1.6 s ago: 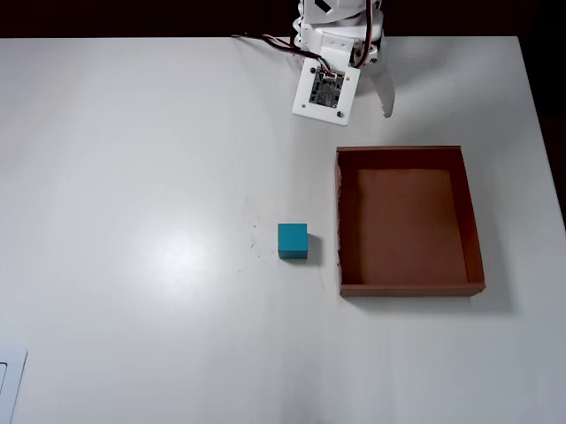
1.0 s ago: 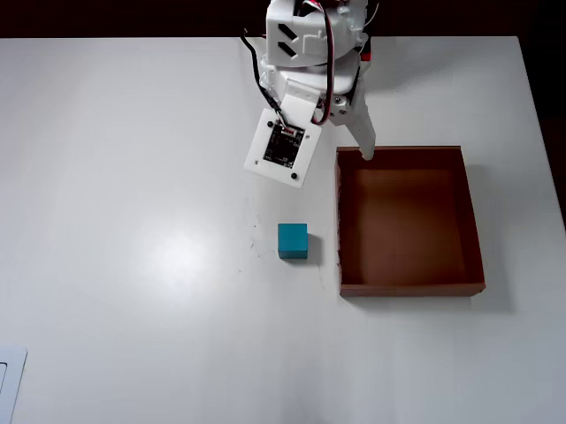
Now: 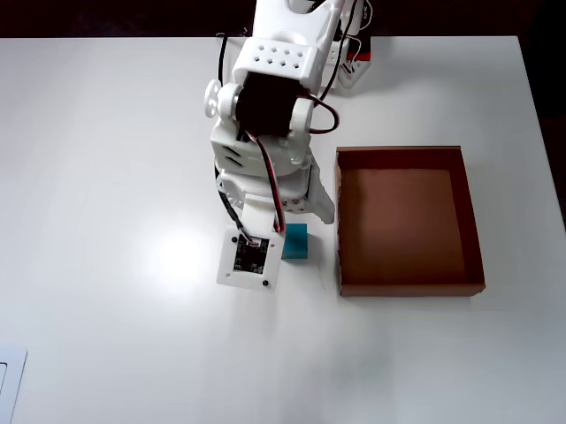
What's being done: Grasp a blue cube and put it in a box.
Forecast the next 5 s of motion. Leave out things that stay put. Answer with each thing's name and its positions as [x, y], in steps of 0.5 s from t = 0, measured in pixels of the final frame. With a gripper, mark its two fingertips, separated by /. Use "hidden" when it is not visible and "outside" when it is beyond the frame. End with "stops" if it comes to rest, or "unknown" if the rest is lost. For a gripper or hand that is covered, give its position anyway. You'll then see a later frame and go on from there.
white robot gripper: [269, 220]/[329, 223] [271, 228]/[325, 231] [273, 236]/[320, 239] [274, 243]/[315, 246] [274, 244]/[308, 247] [273, 245]/[302, 248] [320, 222]/[351, 225] [367, 200]/[399, 202] [402, 186]/[436, 187] [391, 203]/[423, 204] [387, 203]/[419, 205]

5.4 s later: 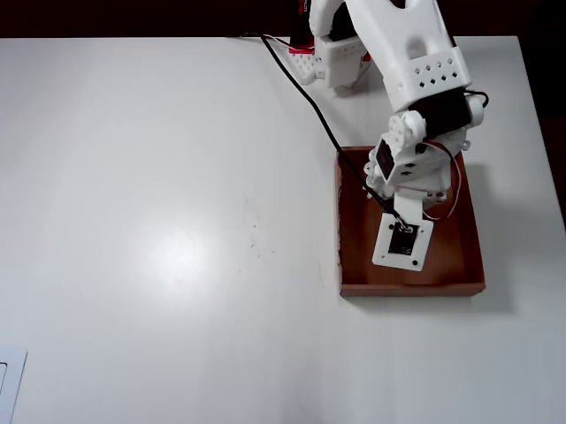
white robot gripper: [386, 201]/[417, 204] [384, 201]/[417, 204] [381, 195]/[418, 197] [373, 178]/[421, 180] [365, 161]/[424, 163] [330, 103]/[379, 113] [321, 91]/[360, 100] [328, 112]/[362, 117] [340, 131]/[372, 134] [349, 140]/[381, 141] [354, 144]/[387, 144]

